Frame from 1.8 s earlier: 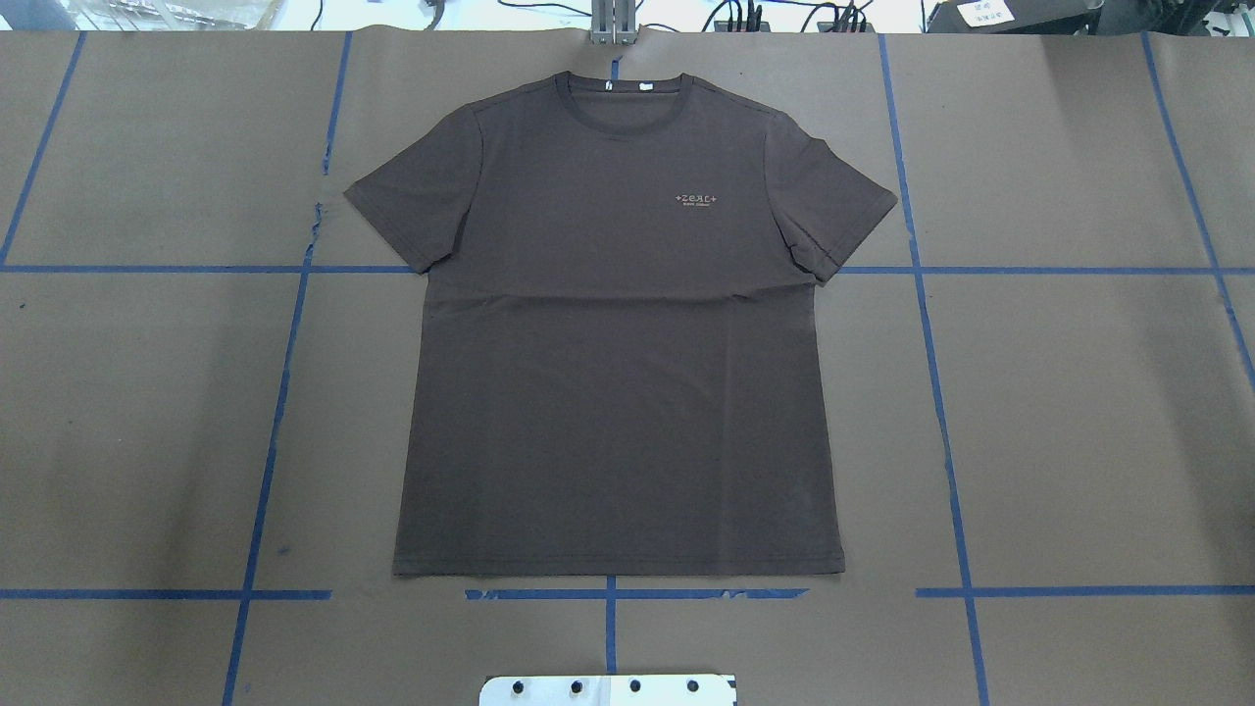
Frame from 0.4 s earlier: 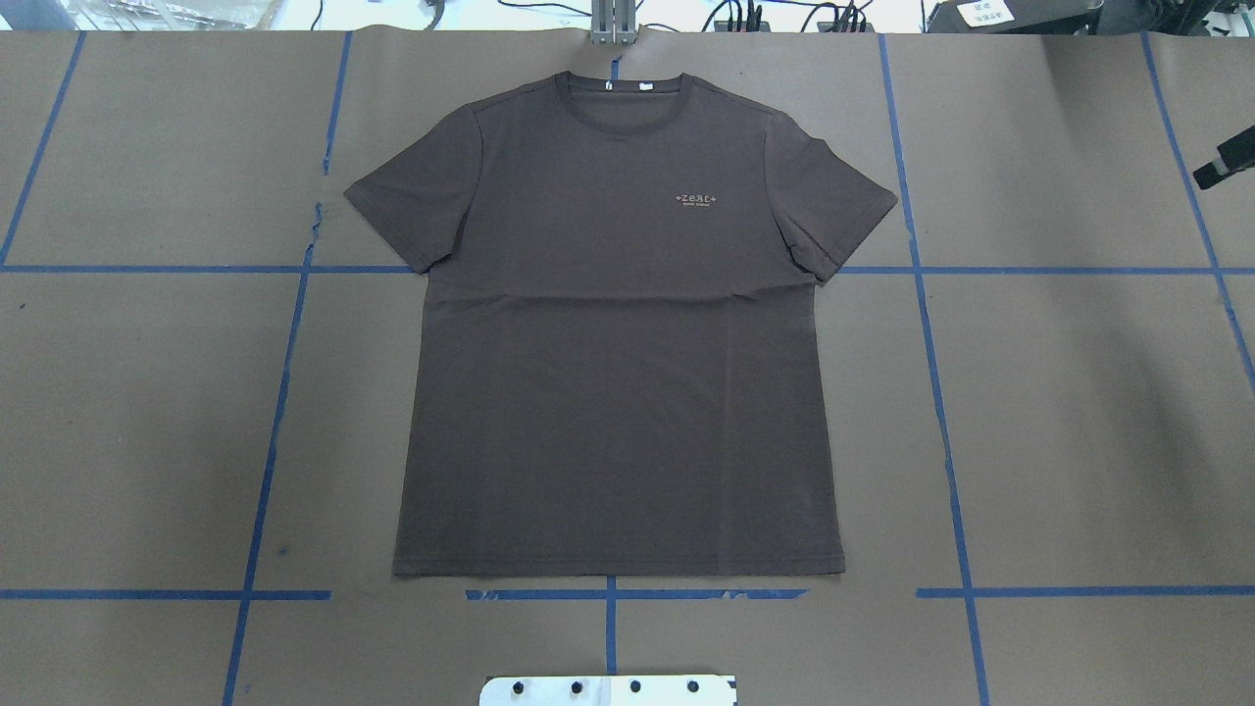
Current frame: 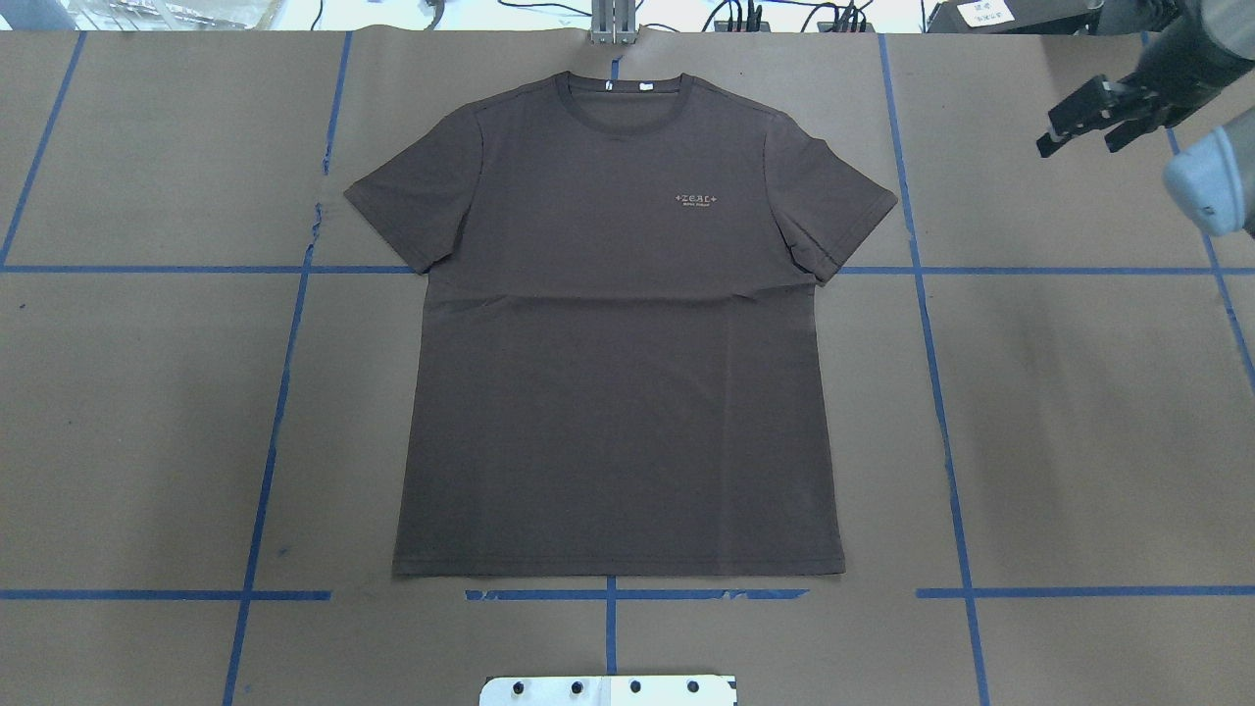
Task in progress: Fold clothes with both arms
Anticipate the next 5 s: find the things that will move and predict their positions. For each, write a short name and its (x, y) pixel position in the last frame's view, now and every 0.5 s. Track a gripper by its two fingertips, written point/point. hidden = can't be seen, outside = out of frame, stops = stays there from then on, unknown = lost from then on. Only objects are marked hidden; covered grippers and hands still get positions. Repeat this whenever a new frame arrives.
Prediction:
robot's right gripper: (1035, 152)/(1099, 147) (898, 144)/(963, 145) (865, 186)/(926, 185) (865, 203)/(924, 202) (864, 203)/(920, 202) (866, 204)/(917, 203) (873, 202)/(889, 202) (879, 200)/(879, 200) (867, 204)/(900, 202) (858, 205)/(919, 202) (858, 209)/(915, 206)

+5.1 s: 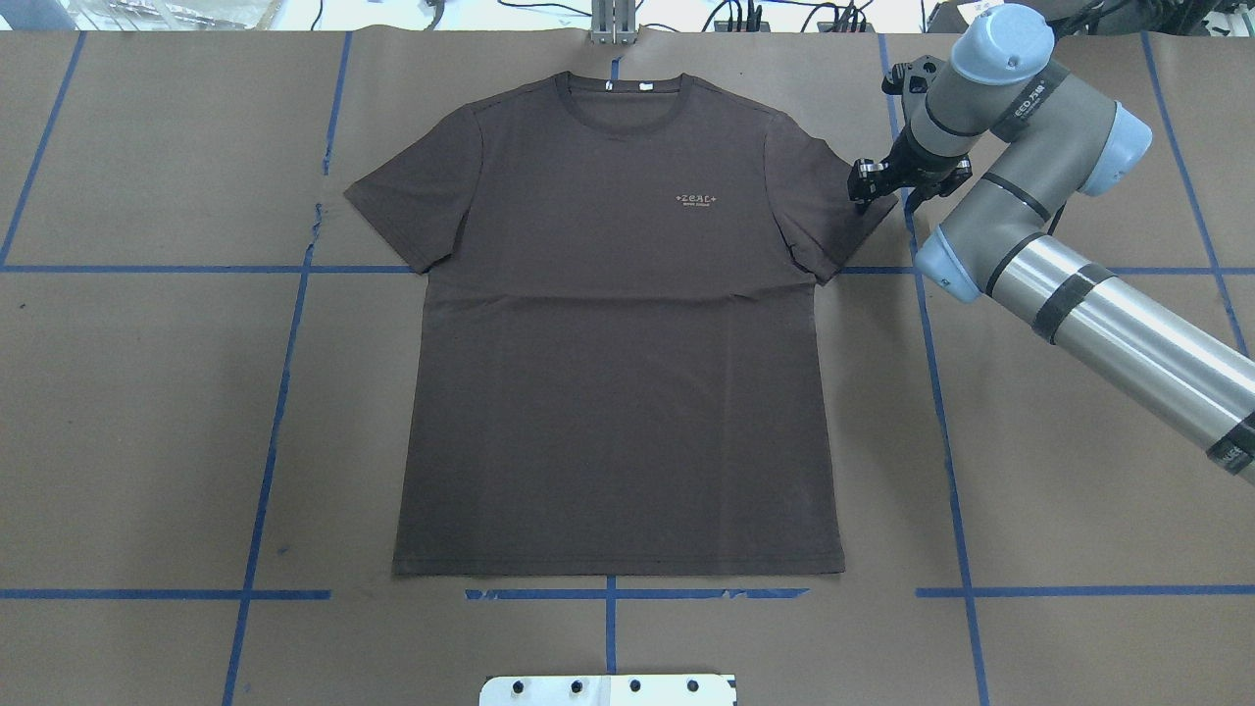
robot's left gripper: outside outside outside outside outside outside (111, 122)/(185, 131) (277, 156)/(342, 152) (339, 183)/(402, 181) (336, 189)/(398, 188) (329, 194)/(388, 193)
robot's right gripper: (860, 209)/(908, 207) (859, 204)/(883, 203) (838, 174)/(839, 174) (779, 148)/(780, 148) (690, 156)/(693, 156) (665, 161)/(712, 157) (714, 186)/(786, 186) (783, 190)/(859, 195) stops

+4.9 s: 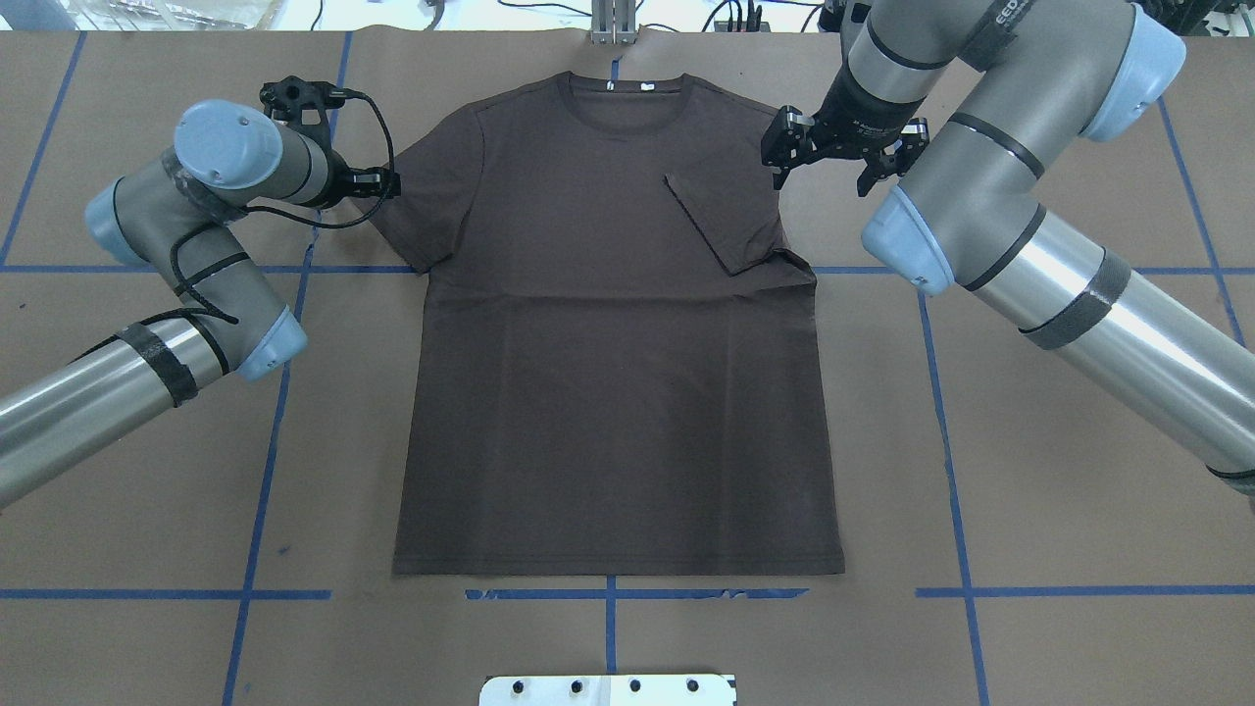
robot's left gripper: (329, 193)/(390, 193) (332, 195)/(387, 194) (345, 195)/(378, 194) (367, 191)/(369, 191) (409, 164)/(411, 164) (487, 178)/(488, 178) (515, 182)/(517, 181) (525, 179)/(526, 179) (517, 184)/(546, 178) (495, 187)/(561, 175) (408, 231)/(481, 226)
robot's right gripper: (779, 185)/(856, 191) (780, 187)/(857, 192) (783, 188)/(859, 194) (785, 189)/(861, 194) (784, 188)/(860, 193) (785, 189)/(861, 194) (783, 187)/(859, 193) (782, 187)/(859, 193) (782, 187)/(859, 193) (788, 220)/(864, 228) (783, 348)/(860, 364)

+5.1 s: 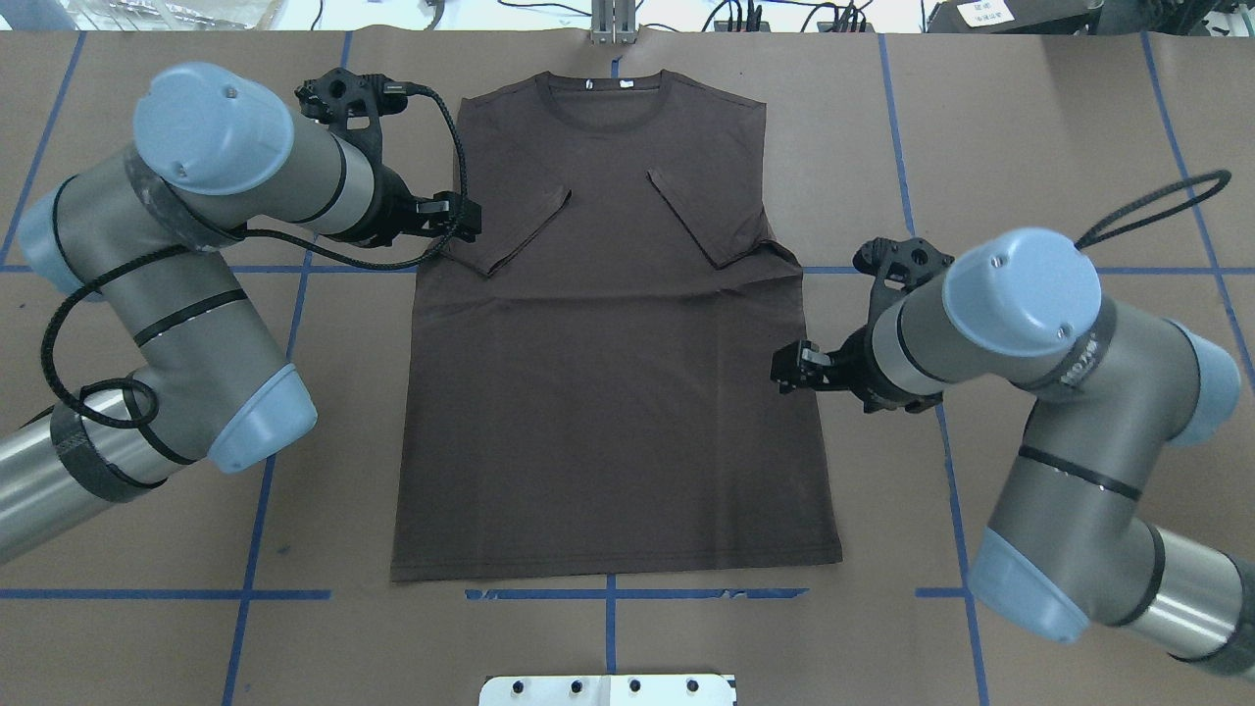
robot's left gripper: (395, 236)/(470, 233) (392, 240)/(469, 237) (393, 241)/(470, 238) (391, 241)/(467, 238) (390, 242)/(467, 239) (388, 243)/(465, 241) (374, 322)/(450, 312) (367, 481)/(439, 452) (377, 556)/(449, 524) (382, 570)/(445, 543) (390, 568)/(432, 550)
robot's right gripper: (785, 385)/(862, 403) (800, 498)/(875, 512) (799, 534)/(873, 548) (796, 541)/(869, 554) (808, 551)/(845, 558) (827, 556)/(829, 556) (815, 553)/(817, 553) (809, 547)/(811, 548) (810, 543)/(812, 543) (811, 536)/(813, 537) (814, 530)/(816, 530)

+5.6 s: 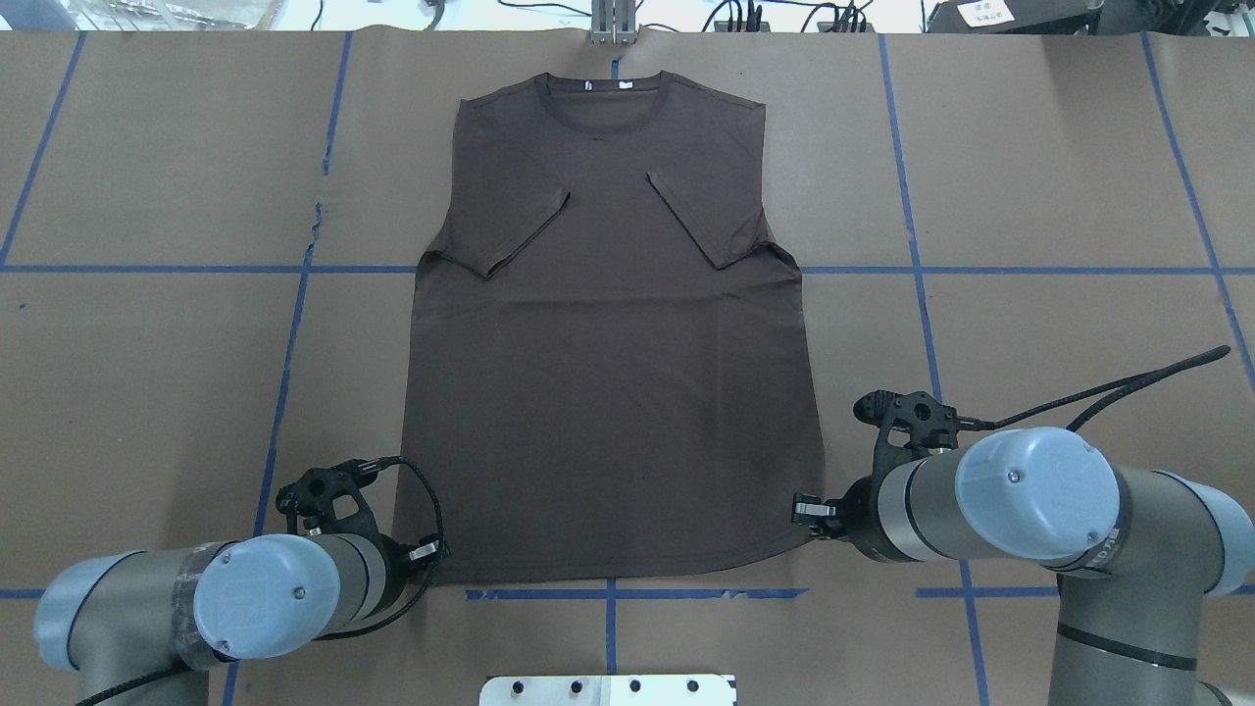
dark brown T-shirt: (612, 339) (612, 348) (615, 377) (621, 429) (616, 436) (610, 391) (607, 362) (604, 346) (601, 331) (598, 317) (601, 312)
robot's left gripper: (401, 567)/(425, 557) (411, 565)/(414, 564) (415, 580)/(418, 578) (392, 673)/(395, 672) (386, 689)/(389, 688) (376, 549)/(380, 549) (394, 424)/(397, 424) (383, 336)/(386, 335) (372, 270)/(374, 270) (397, 226)/(399, 226) (409, 214)/(412, 213)
robot's right gripper: (815, 528)/(817, 529) (818, 528)/(820, 528) (840, 550)/(842, 551) (883, 639)/(885, 640) (879, 612)/(881, 613) (845, 486)/(847, 486) (809, 359)/(811, 360) (799, 289)/(801, 290) (791, 226)/(793, 226) (784, 197)/(786, 198) (787, 191)/(788, 191)

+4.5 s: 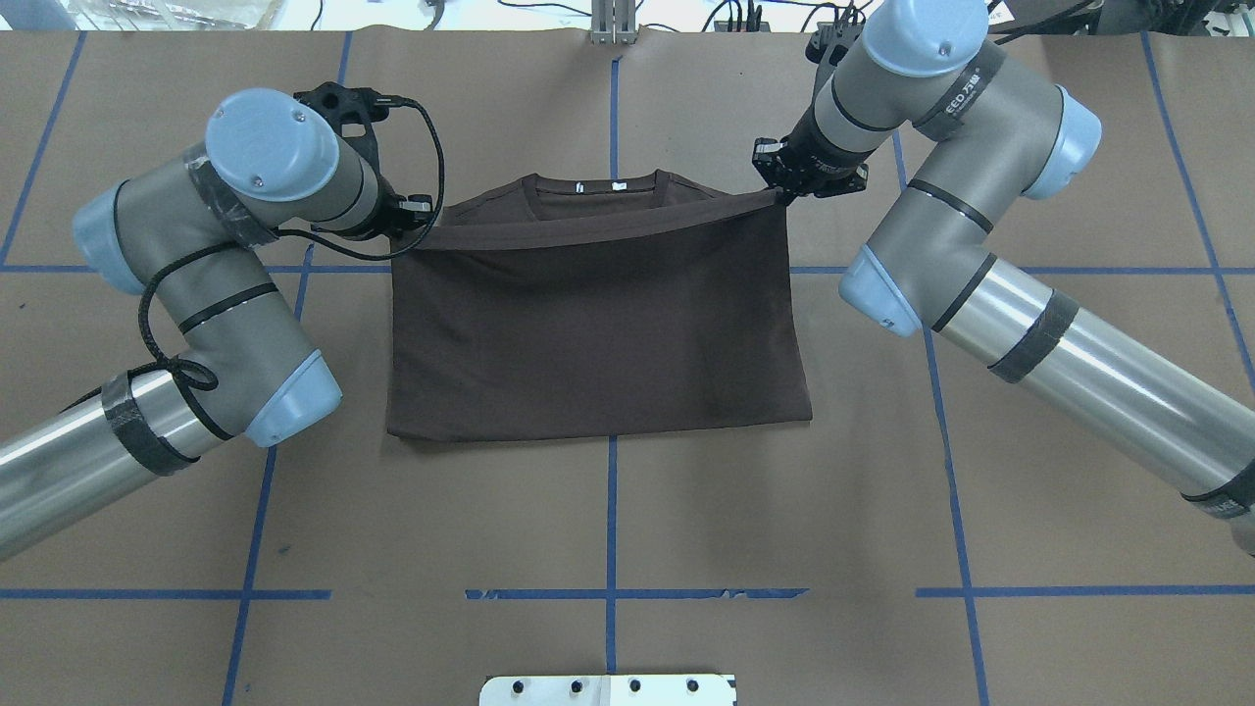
dark brown T-shirt: (598, 318) (601, 312) (602, 309) (602, 309) (602, 310) (602, 310) (602, 310) (602, 310) (602, 310) (605, 312) (627, 327)
robot's left gripper: (395, 229)/(397, 229) (409, 214)/(412, 214) (412, 212)/(415, 211) (413, 209)/(420, 208) (396, 203)/(454, 197) stops
robot's right gripper: (782, 199)/(784, 199) (788, 192)/(789, 192) (777, 183)/(778, 184) (770, 179)/(774, 180) (755, 184)/(802, 196) (783, 276)/(852, 290) (778, 369)/(848, 375) (766, 378)/(828, 382) (771, 379)/(803, 381) (789, 382)/(790, 382) (820, 415)/(821, 415)

